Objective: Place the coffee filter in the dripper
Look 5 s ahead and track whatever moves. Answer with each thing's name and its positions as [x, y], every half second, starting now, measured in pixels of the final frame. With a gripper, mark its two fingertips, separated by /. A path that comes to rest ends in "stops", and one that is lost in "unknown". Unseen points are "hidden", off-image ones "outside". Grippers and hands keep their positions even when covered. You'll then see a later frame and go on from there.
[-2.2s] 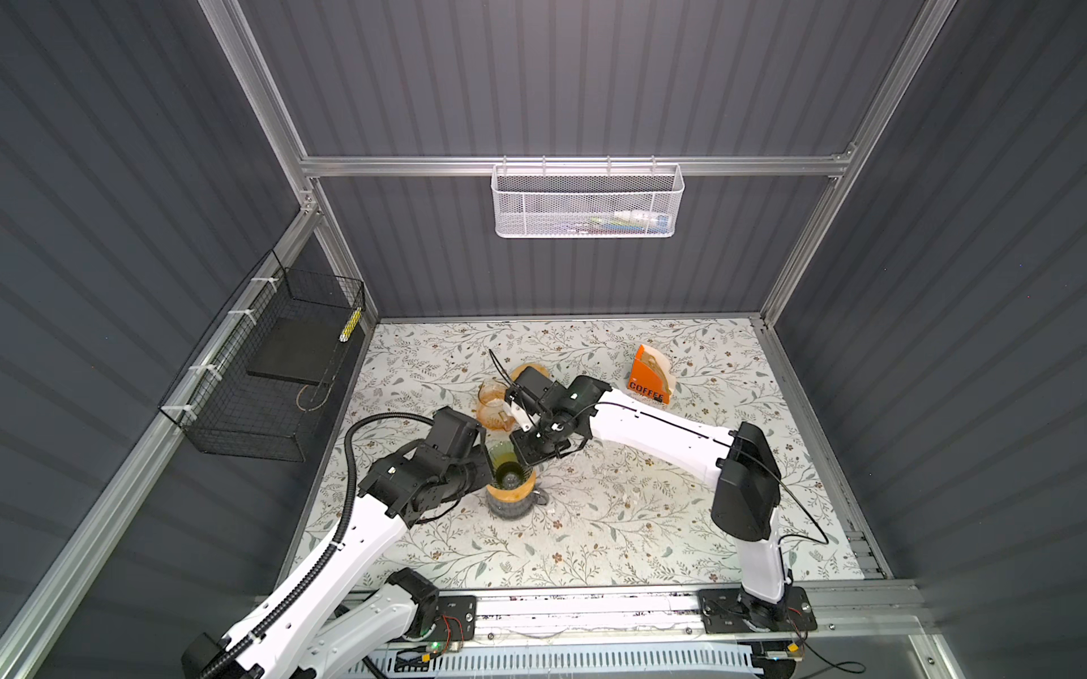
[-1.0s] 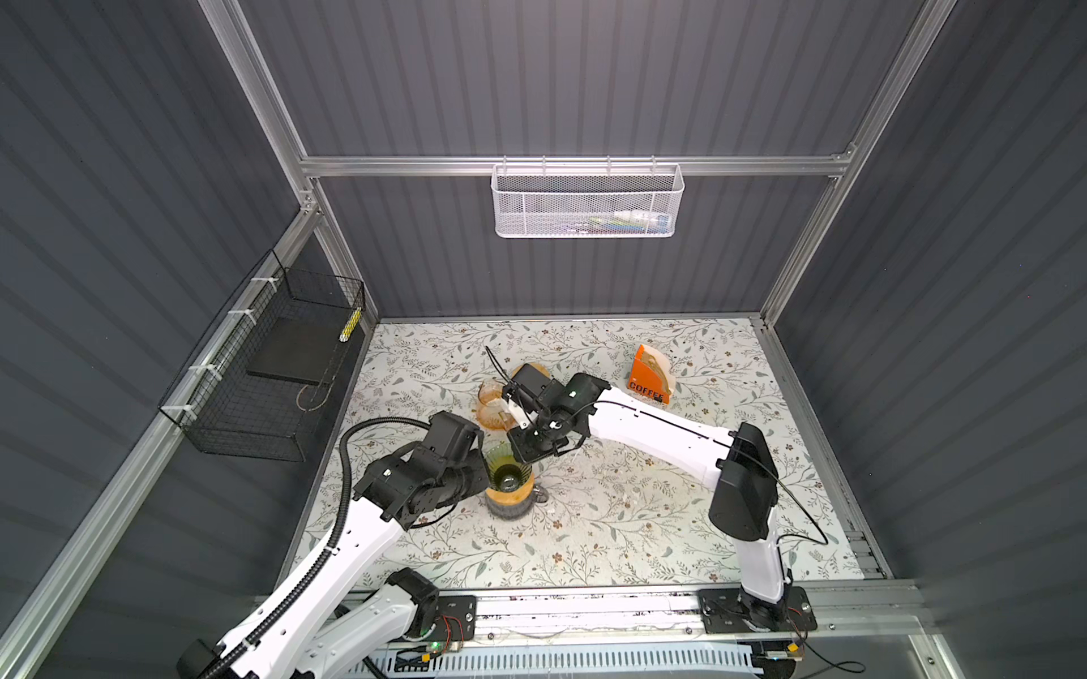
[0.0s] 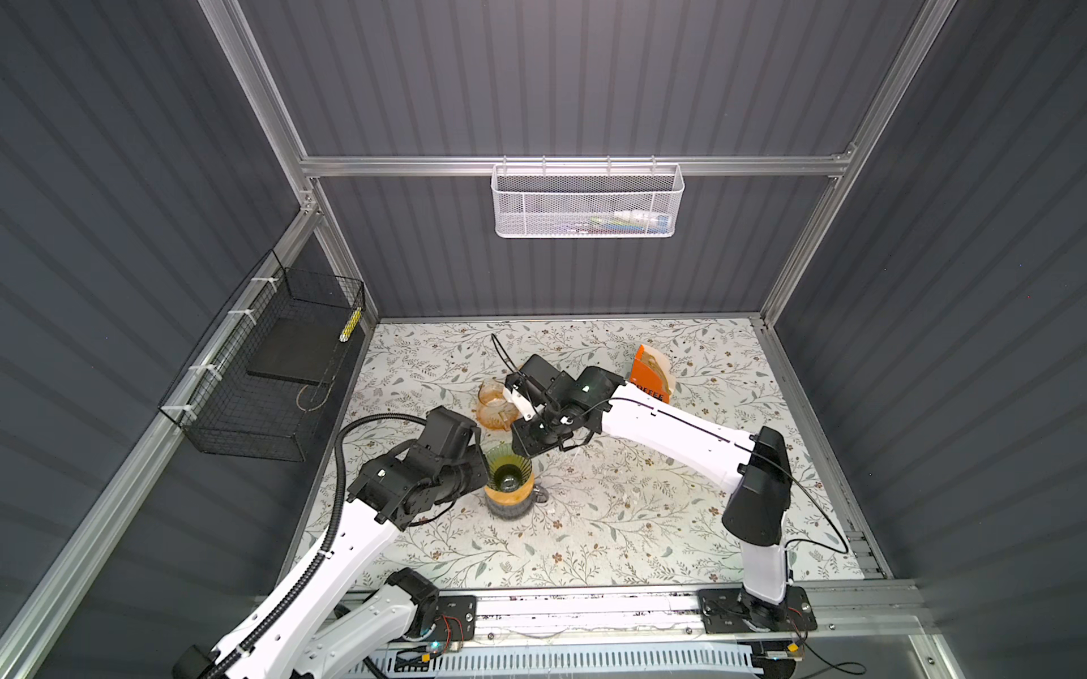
robot's left gripper: [477, 468]/[485, 465] [474, 456]/[482, 452] [479, 440]/[488, 437] [492, 426]/[501, 423] [500, 422]/[509, 420] stops
robot's right gripper: [514, 451]/[526, 446] [524, 441]/[536, 436] [613, 410]/[625, 408] [680, 404]/[690, 406] [676, 406]/[685, 407] [670, 394]/[678, 395] stops

